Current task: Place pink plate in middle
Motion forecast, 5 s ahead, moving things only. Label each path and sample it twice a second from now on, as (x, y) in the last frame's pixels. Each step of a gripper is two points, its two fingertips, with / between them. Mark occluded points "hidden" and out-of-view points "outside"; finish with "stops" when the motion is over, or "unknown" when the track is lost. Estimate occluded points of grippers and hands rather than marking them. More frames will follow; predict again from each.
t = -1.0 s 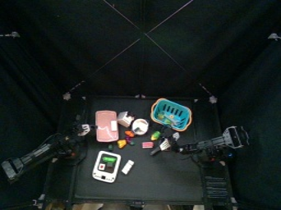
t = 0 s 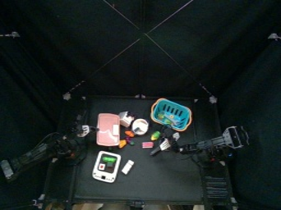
pink rectangular plate: (108, 129) (112, 138) (113, 141) (121, 146) (130, 150) (138, 155) (146, 160) (152, 165) (151, 169) (150, 170) (148, 169)
robot's left gripper: (98, 129)/(99, 129) (101, 135)/(102, 135) (103, 139)/(103, 139) (109, 143)/(109, 143) (118, 146)/(118, 146) (128, 149)/(129, 149) (136, 156)/(137, 157) (142, 161)/(143, 161) (142, 165)/(143, 165) (141, 165)/(142, 166) (138, 164)/(143, 167)
robot's right gripper: (158, 137)/(162, 134) (158, 137)/(162, 134) (158, 137)/(162, 134) (158, 136)/(162, 133) (158, 135)/(162, 132) (162, 132)/(167, 129) stops

